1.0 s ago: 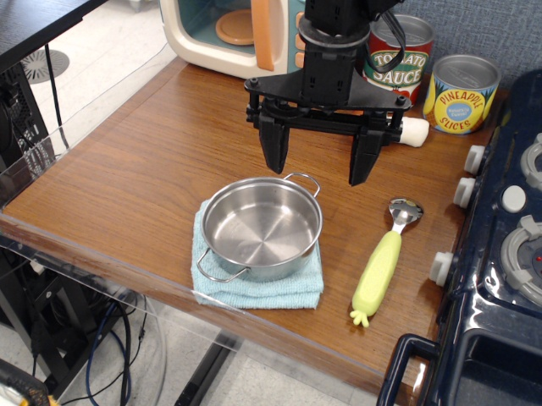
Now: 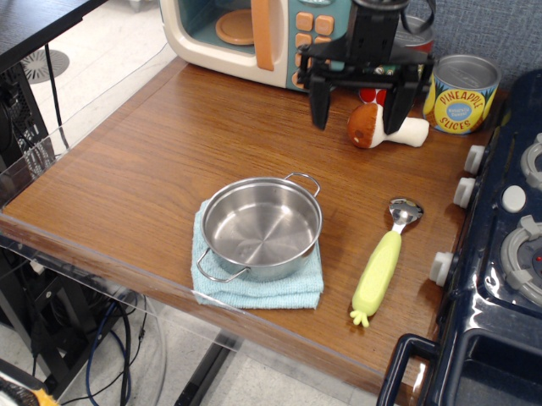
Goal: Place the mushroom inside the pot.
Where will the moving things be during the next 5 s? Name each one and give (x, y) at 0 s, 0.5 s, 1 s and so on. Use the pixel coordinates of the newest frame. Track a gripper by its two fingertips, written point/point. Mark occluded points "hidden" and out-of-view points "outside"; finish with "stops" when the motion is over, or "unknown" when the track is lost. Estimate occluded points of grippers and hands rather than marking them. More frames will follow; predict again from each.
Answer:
toy mushroom with brown cap: (385, 128) (385, 128) (385, 128) (383, 125) (379, 124) (344, 117) (294, 151) (276, 205) (269, 219) (272, 215) (274, 219)
steel pot with two handles: (261, 228) (261, 228) (261, 228) (261, 228) (261, 228) (261, 228) (261, 228) (261, 228) (265, 228) (269, 227) (274, 226)
black robot gripper: (320, 129)/(390, 134) (340, 109)/(401, 114) (345, 133)/(403, 140) (347, 137)/(382, 141) (341, 135)/(373, 140) (301, 130)/(336, 134) (246, 166)/(284, 170) (230, 211)/(265, 221) (213, 229)/(274, 243) (221, 215)/(289, 229) (242, 179)/(317, 189)

